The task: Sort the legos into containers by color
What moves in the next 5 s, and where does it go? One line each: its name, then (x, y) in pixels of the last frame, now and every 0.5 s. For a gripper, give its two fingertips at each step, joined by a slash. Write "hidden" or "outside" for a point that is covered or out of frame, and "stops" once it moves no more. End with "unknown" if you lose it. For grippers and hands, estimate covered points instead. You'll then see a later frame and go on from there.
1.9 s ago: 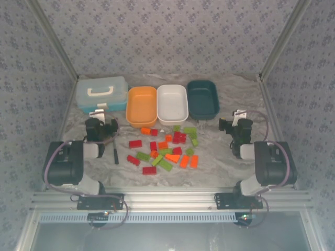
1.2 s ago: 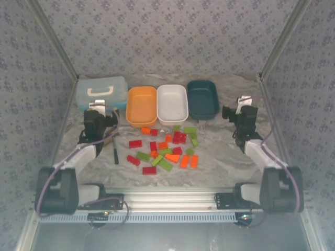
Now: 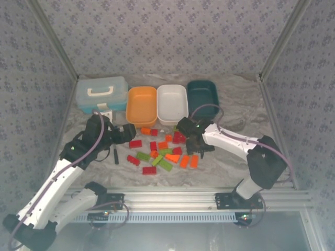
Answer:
narrow green lego brick: hidden (195, 142) (195, 142) (195, 143) (194, 149) hidden (207, 105) (207, 104) (207, 109) (210, 111) hidden
robot's left gripper: (114, 132)/(132, 128) (115, 134)/(133, 130) (115, 135)/(133, 131) (115, 136)/(133, 132) (115, 136)/(133, 132) (115, 136)/(133, 132) (117, 138)/(135, 134) (121, 139)/(138, 135) (125, 140)/(143, 137) (124, 140)/(142, 136) (122, 136)/(141, 133)
robot's right gripper: (194, 150)/(207, 148) (190, 143)/(201, 142) (189, 141)/(199, 141) (188, 140)/(196, 140) (191, 145)/(198, 145) (195, 143)/(199, 143) (204, 101)/(208, 102) (205, 100)/(209, 101) (204, 105)/(209, 106) (200, 101)/(210, 102) (192, 115)/(205, 115)

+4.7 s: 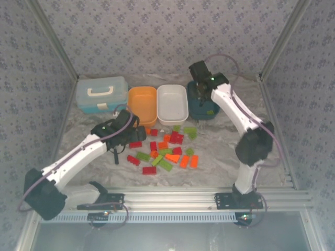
long red lego brick: (136, 144) (136, 144) (136, 144) hidden hidden hidden (140, 109) (141, 113) (141, 113) hidden (141, 113)
robot's left gripper: (121, 137)/(140, 134) (123, 141)/(141, 138) (126, 145)/(143, 142) (130, 147)/(142, 145) (127, 136)/(139, 135) (131, 106)/(142, 105) (134, 110)/(145, 109) (134, 111)/(147, 110) (130, 105)/(145, 103) (126, 125)/(143, 121) (123, 130)/(139, 126)
robot's right gripper: (194, 95)/(205, 96) (192, 123)/(206, 123) (193, 126)/(208, 126) (192, 126)/(208, 127) (191, 130)/(206, 130) (182, 133)/(197, 134) (186, 132)/(201, 134) (192, 133)/(206, 134) (191, 131)/(205, 132) (190, 134)/(203, 134) (187, 135)/(199, 134)

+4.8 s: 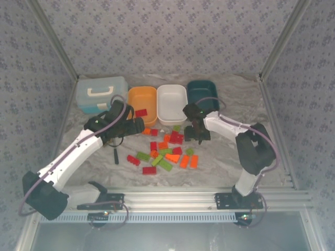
square green lego brick: hidden (193, 135) (193, 135) (193, 137) (199, 118) (205, 101) (204, 105) (203, 108) (202, 110) (202, 112) hidden
robot's left gripper: (124, 130)/(140, 126) (124, 130)/(139, 126) (123, 130)/(139, 125) (124, 129)/(139, 124) (127, 113)/(143, 106) (120, 110)/(134, 100) (117, 107)/(131, 95) (118, 109)/(132, 98) (119, 110)/(133, 100) (127, 123)/(141, 115) (123, 163)/(136, 151)
robot's right gripper: (189, 139)/(202, 138) (187, 135)/(198, 133) (188, 137)/(197, 136) (190, 134)/(195, 133) (194, 115)/(200, 115) (202, 96)/(208, 97) (203, 102)/(208, 104) (204, 103)/(209, 105) (200, 107)/(207, 110) (196, 97)/(206, 99) (178, 117)/(190, 116)

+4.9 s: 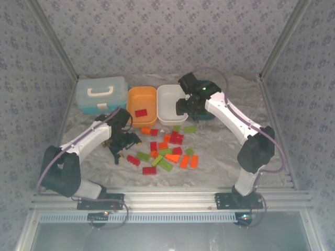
long red lego brick: (133, 160) (133, 160) (134, 142) (135, 125) (136, 107) (142, 96) (145, 104) (149, 109) stops
robot's left gripper: (123, 157)/(137, 146) (125, 167)/(131, 155) (129, 163)/(132, 156) (128, 158)/(130, 154) (130, 109)/(133, 105) (137, 98)/(140, 95) (138, 102)/(141, 98) (141, 111)/(147, 105) (140, 109)/(150, 101) (135, 116)/(151, 105) (127, 125)/(144, 114)
robot's right gripper: (181, 111)/(193, 111) (178, 119)/(190, 117) (181, 120)/(193, 118) (182, 124)/(194, 123) (182, 134)/(194, 132) (191, 148)/(203, 147) (194, 148)/(206, 148) (196, 147)/(208, 147) (191, 154)/(202, 153) (185, 149)/(195, 147) (184, 151)/(194, 149)

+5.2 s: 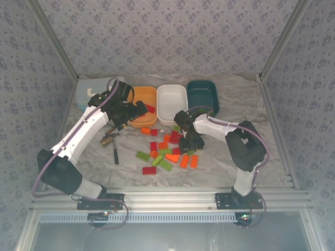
square green lego brick: (190, 152) (191, 152) (190, 151) (190, 151) (190, 151) (190, 151) (191, 149) (194, 139) (200, 109) (203, 107) (205, 110)
robot's left gripper: (127, 125)/(144, 114) (127, 125)/(143, 114) (130, 132)/(147, 125) (130, 137)/(147, 130) stops
robot's right gripper: (185, 153)/(195, 151) (187, 152)/(194, 150) (194, 109)/(201, 109) (202, 104)/(208, 106) (185, 149)/(197, 146) (185, 153)/(196, 151) (187, 152)/(194, 151) (189, 141)/(195, 141) (199, 102)/(204, 103) (202, 104)/(206, 106) (199, 106)/(209, 110)

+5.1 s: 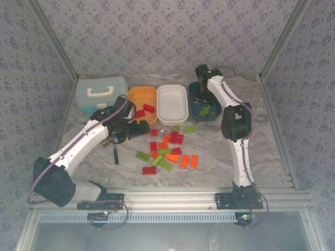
red lego brick: (153, 146) (153, 146) (153, 146) (152, 147) (151, 147) (149, 143) (146, 119) (142, 99) hidden hidden hidden
robot's left gripper: (130, 139)/(146, 132) (135, 136)/(149, 130) (138, 134)/(151, 133) (143, 144)/(156, 142) (146, 147)/(155, 146) (147, 148)/(153, 147) (143, 117)/(150, 115) (140, 103)/(146, 102) (137, 105)/(149, 102) (143, 100)/(156, 97) (136, 114)/(151, 110)
robot's right gripper: (198, 102)/(208, 105) (179, 116)/(190, 115) (185, 121)/(196, 121) (187, 120)/(199, 121) (189, 121)/(200, 122) (189, 123)/(201, 123) (190, 121)/(202, 121) (186, 126)/(197, 126) (193, 154)/(204, 153) (191, 166)/(203, 164) (190, 166)/(201, 165)

